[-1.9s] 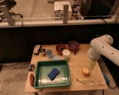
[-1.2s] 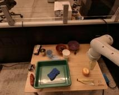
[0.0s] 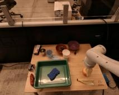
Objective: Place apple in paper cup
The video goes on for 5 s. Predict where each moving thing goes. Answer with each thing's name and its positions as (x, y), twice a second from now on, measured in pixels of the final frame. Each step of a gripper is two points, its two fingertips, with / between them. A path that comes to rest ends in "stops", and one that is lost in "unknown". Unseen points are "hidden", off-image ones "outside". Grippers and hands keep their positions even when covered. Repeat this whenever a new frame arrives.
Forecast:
robot's right gripper: (88, 75)/(84, 62) (88, 77)/(83, 64) (89, 77)/(83, 65) (90, 78)/(82, 66) (90, 78)/(82, 66) (90, 78)/(81, 67) (90, 78)/(81, 67) (90, 79)/(80, 68) (89, 79)/(80, 68) (89, 79)/(79, 69) (88, 79)/(78, 69)

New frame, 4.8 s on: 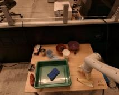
red-yellow apple: (86, 72) (86, 72) (86, 72) (86, 72) (86, 72) (86, 72) (86, 71) (85, 70) (84, 69) (83, 68) (82, 66)
robot's right gripper: (88, 79)/(79, 69) (87, 79)/(78, 69) (87, 79)/(77, 69) (89, 78)/(80, 68) (89, 76)/(83, 69) (87, 73)/(86, 72) (88, 73)/(85, 70) (88, 73)/(84, 68) (88, 72)/(83, 66) (86, 68)/(84, 66) (84, 67)/(83, 65)

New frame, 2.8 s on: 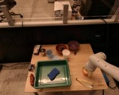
red-yellow apple: (86, 72) (85, 71) (84, 69) (83, 68) (82, 67) (81, 66) (80, 64) (79, 63) (78, 62) (77, 61) (76, 59)
robot's right gripper: (87, 73)/(86, 71) (89, 73)/(85, 69) (88, 72)/(84, 67) (86, 69)/(83, 66) (86, 68)/(83, 66) (84, 66)/(83, 65) (82, 65)/(81, 64) (81, 64)/(80, 63) (79, 62)/(78, 62) (77, 61)/(77, 60) (75, 60)/(75, 59)

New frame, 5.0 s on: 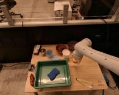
red-yellow apple: (76, 59) (74, 58) (73, 57) (71, 56) (70, 55) (69, 55) (67, 54) (66, 53) (64, 52) (63, 51) (62, 50)
robot's right gripper: (75, 60)/(75, 59) (73, 59)/(72, 58) (72, 58)/(70, 57) (69, 57)/(68, 56) (67, 56)/(66, 55) (66, 54)/(64, 53) (63, 53)/(62, 51) (62, 51)/(62, 50) (62, 50)/(62, 49) (62, 50)/(61, 49) (62, 51)/(60, 49)

